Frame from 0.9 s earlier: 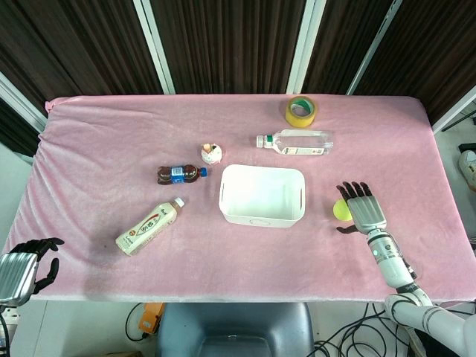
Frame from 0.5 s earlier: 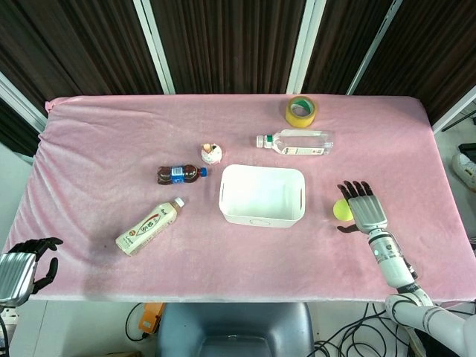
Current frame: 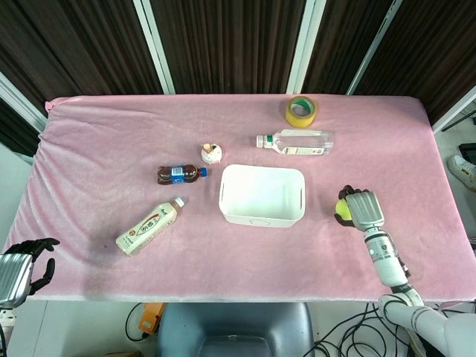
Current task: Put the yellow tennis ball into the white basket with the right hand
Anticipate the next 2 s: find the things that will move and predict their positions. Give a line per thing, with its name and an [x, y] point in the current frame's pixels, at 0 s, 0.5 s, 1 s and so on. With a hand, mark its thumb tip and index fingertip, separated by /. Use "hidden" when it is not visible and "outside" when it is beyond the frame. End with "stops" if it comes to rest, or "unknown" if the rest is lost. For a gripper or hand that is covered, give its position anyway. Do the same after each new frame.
yellow tennis ball: [345, 209] [330, 206] [298, 199] [278, 192] [277, 189]
right robot hand: [335, 216]/[340, 196] [319, 213]/[325, 193] [294, 215]/[297, 178] [300, 224]/[306, 175] [333, 235]/[345, 185]

